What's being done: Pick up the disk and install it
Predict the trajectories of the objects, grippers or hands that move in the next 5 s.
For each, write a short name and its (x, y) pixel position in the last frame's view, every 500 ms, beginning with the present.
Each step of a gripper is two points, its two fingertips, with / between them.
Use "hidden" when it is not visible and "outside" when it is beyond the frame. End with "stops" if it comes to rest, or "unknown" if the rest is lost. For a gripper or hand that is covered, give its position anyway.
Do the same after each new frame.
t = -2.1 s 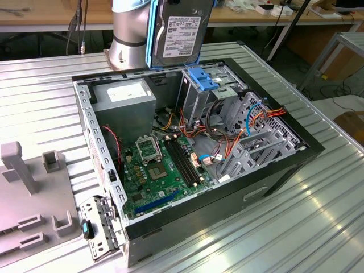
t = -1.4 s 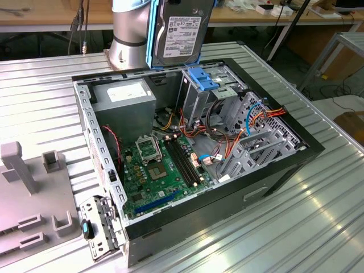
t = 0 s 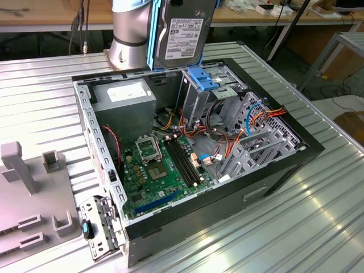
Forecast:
hard disk in blue caddy: (181, 26) (183, 27) (185, 28) (187, 30) (190, 32) (193, 35) (197, 37) (201, 41) (205, 45) (211, 51) (217, 57)
gripper: outside/(176, 6) outside/(177, 7) (171, 2)/(179, 9) (173, 3)/(180, 10) (175, 5)/(183, 13) (178, 8)/(186, 16) (182, 11)/(191, 19) (186, 15)/(195, 23) (191, 20)/(200, 29) (197, 26)/(207, 35) (203, 32)/(214, 42)

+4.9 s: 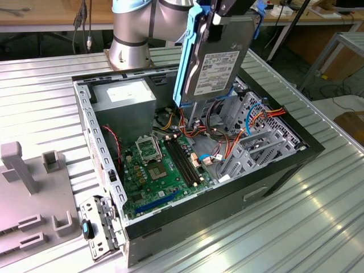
hard disk in blue caddy: (216, 56) (222, 62) (227, 68) (229, 70) (229, 70) (231, 71) (232, 72) (235, 75) (238, 78) (240, 78) (247, 77)
gripper: (201, 30)/(212, 40) (208, 37)/(219, 48) (214, 43)/(226, 54) (215, 44)/(227, 56) (216, 44)/(227, 56) (216, 45)/(228, 57) (218, 47)/(230, 58) (220, 49)/(232, 61) (223, 52)/(236, 64) (226, 52)/(239, 64) (235, 51)/(247, 63)

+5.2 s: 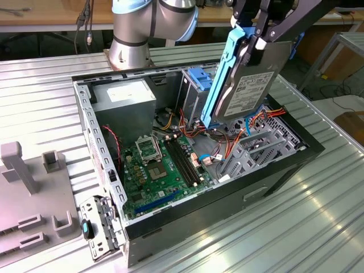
hard disk in blue caddy: (250, 76) (256, 76) (262, 75) (268, 75) (275, 74) (278, 76) (280, 79) (281, 82) (283, 86) (283, 91) (284, 97)
gripper: (238, 51)/(251, 63) (244, 51)/(257, 62) (253, 50)/(266, 61) (265, 50)/(278, 60) (272, 50)/(285, 60) (277, 51)/(290, 62) (280, 54)/(293, 64) (281, 60)/(294, 70) (281, 64)/(293, 74) (282, 71)/(294, 81) (284, 79)/(296, 90)

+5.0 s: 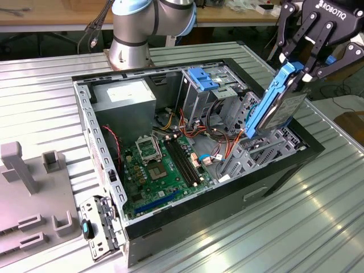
hard disk in blue caddy: (284, 97) (283, 102) (282, 104) (282, 105) (280, 106) (278, 108) (276, 110) (275, 111) (274, 112) stops
gripper: (284, 79)/(296, 90) (283, 85)/(294, 95) (282, 85)/(294, 95) (282, 86)/(293, 96) (278, 87)/(290, 97) (277, 89)/(288, 99) (276, 91)/(287, 102) (276, 91)/(287, 102) (277, 93)/(288, 103) (275, 96)/(286, 106) (274, 97)/(285, 107)

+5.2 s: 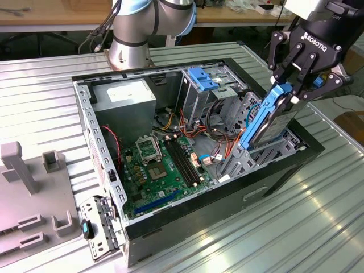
hard disk in blue caddy: (272, 115) (271, 117) (270, 119) (268, 121) (267, 123) (266, 124) (264, 126) (264, 127) (263, 129) (261, 131) (259, 134)
gripper: (274, 98)/(285, 108) (273, 99)/(284, 109) (272, 102)/(282, 112) (270, 104)/(281, 114) (269, 106)/(279, 116) (268, 108)/(278, 119) (266, 111)/(276, 121) (265, 113)/(275, 123) (264, 115)/(273, 125) (263, 117)/(272, 127) (261, 120)/(270, 130)

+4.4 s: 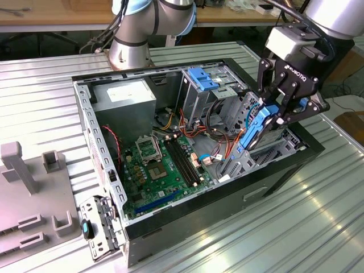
hard disk in blue caddy: (262, 131) (260, 134) (258, 136) (256, 138) (255, 140) (254, 140) (253, 141) (252, 143) (250, 146) (248, 149) (246, 152)
gripper: (263, 117)/(272, 126) (261, 119)/(270, 129) (259, 122)/(268, 132) (258, 125)/(267, 134) (256, 127)/(265, 137) (255, 129)/(264, 139) (255, 129)/(264, 139) (254, 128)/(264, 140) (257, 130)/(263, 137) (270, 130)/(270, 131) (272, 130)/(273, 130)

